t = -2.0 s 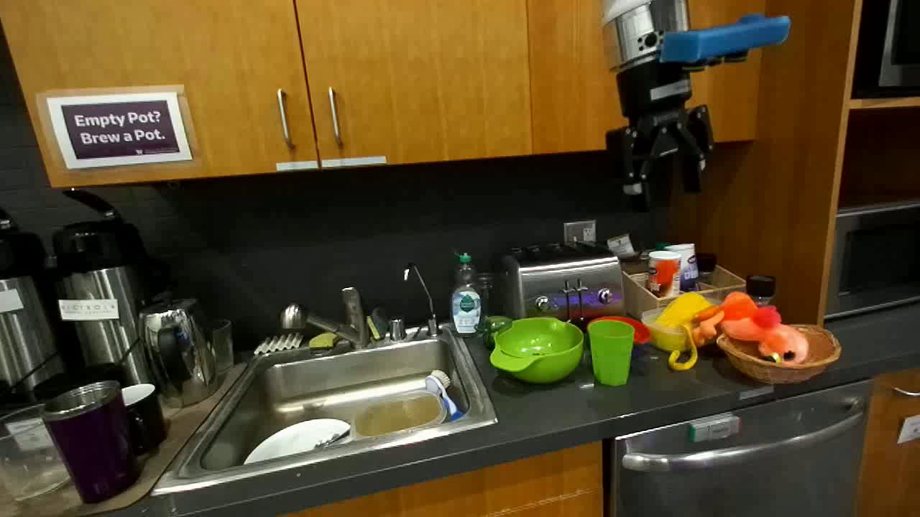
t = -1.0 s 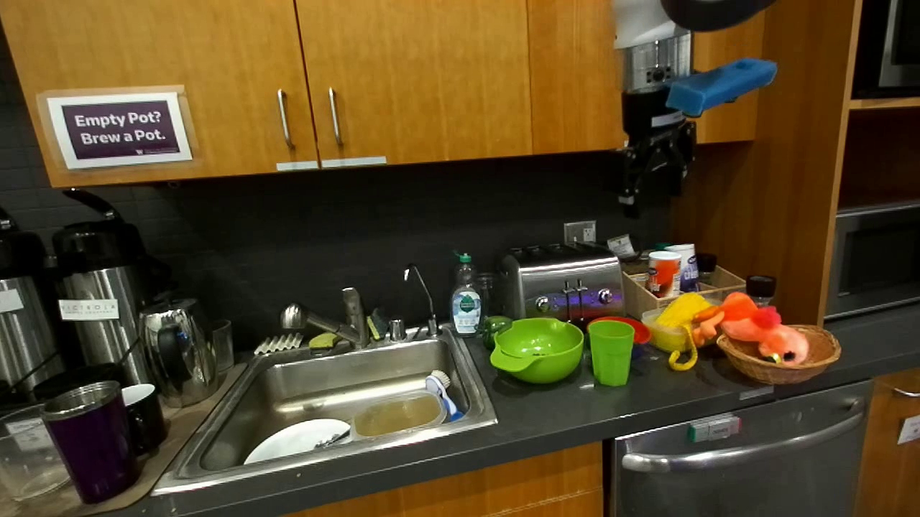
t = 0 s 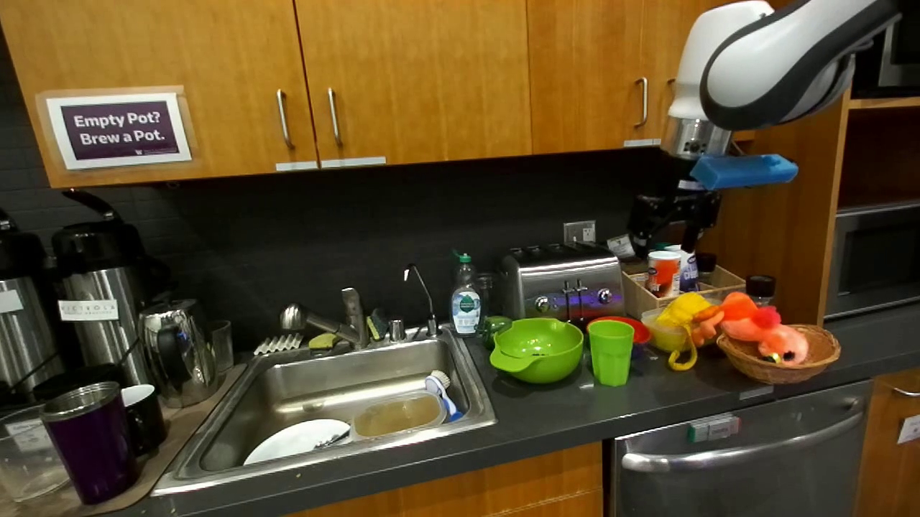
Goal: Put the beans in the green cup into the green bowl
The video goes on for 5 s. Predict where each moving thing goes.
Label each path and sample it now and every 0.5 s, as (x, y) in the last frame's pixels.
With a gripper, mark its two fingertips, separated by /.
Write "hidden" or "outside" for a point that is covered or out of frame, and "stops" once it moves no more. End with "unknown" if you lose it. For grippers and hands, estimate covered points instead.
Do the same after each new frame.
gripper: (683, 251)/(642, 258) (677, 284)/(634, 287) (673, 288)/(631, 292) (674, 287)/(631, 290) (683, 276)/(641, 278) (679, 275)/(639, 272) (677, 284)/(639, 281) (656, 293)/(619, 290) (642, 303)/(606, 302) (649, 304)/(613, 304) (656, 309)/(620, 310)

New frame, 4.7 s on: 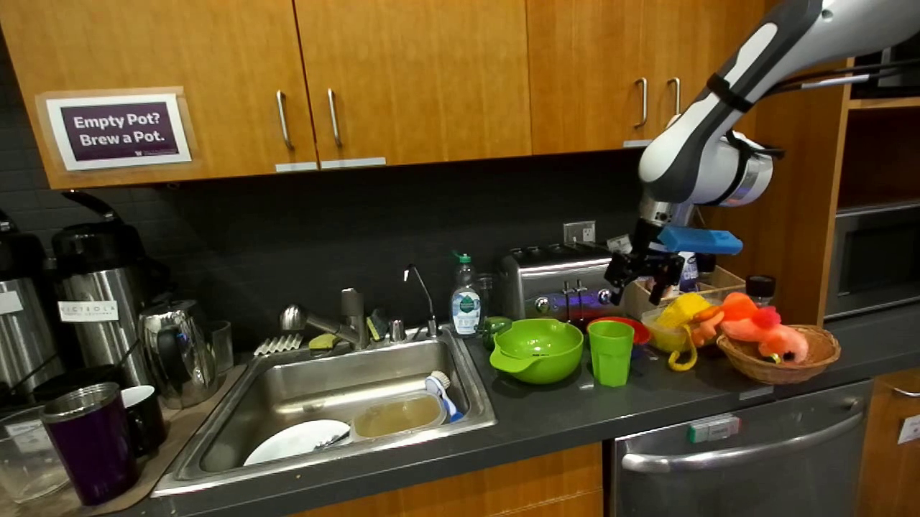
gripper: (651, 303)/(615, 304) (658, 314)/(622, 315) (660, 320)/(624, 323) (655, 323)/(620, 327) (649, 320)/(614, 324) (645, 317)/(610, 321) (645, 317)/(610, 321) (645, 318)/(611, 321) (649, 324)/(613, 326) stops

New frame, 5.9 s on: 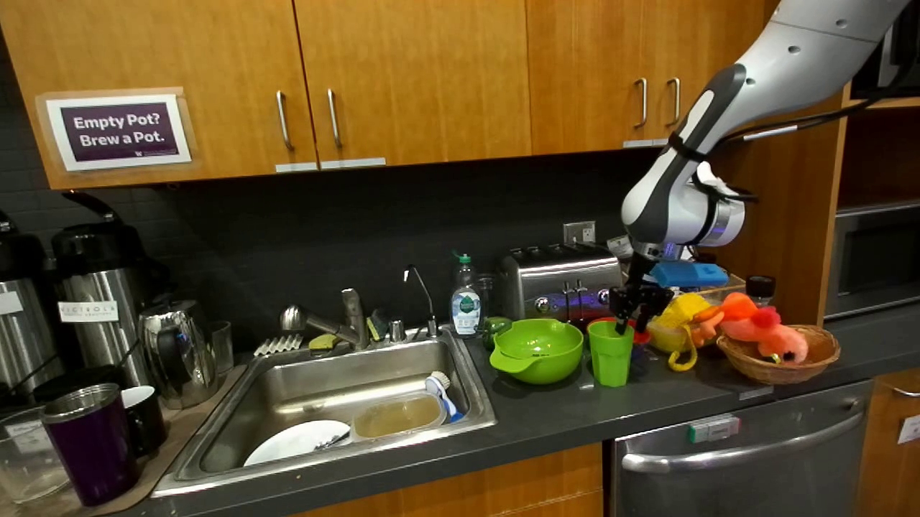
green plastic cup: (611, 352) (611, 347) (607, 346) (600, 325) (594, 303) (583, 289) (563, 289) (547, 279) (540, 270) stops
gripper: (639, 331)/(619, 332) (627, 332)/(626, 332) (623, 330)/(622, 330) (618, 310)/(616, 311) (609, 281)/(608, 281) (597, 267)/(595, 268) (573, 271)/(572, 272) (557, 259)/(556, 260) (547, 249)/(547, 250) stops

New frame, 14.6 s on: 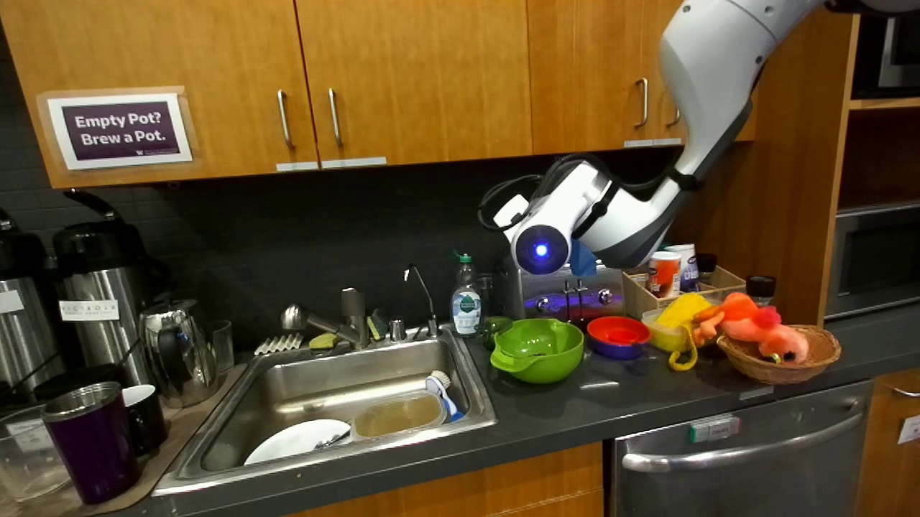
green plastic cup: hidden (536, 266) (537, 267) (541, 268) (548, 269) (562, 274) (581, 274) (603, 281) (622, 305) (631, 324) (634, 332)
gripper: (538, 234)/(538, 236) (539, 245)/(539, 247) (544, 252)/(543, 254) (550, 252)/(549, 253) (558, 248)/(557, 249) (574, 259)/(573, 260) (592, 251)/(591, 252) (617, 260)/(616, 261) (636, 288)/(635, 288) (646, 304)/(644, 305) (643, 314)/(642, 315)

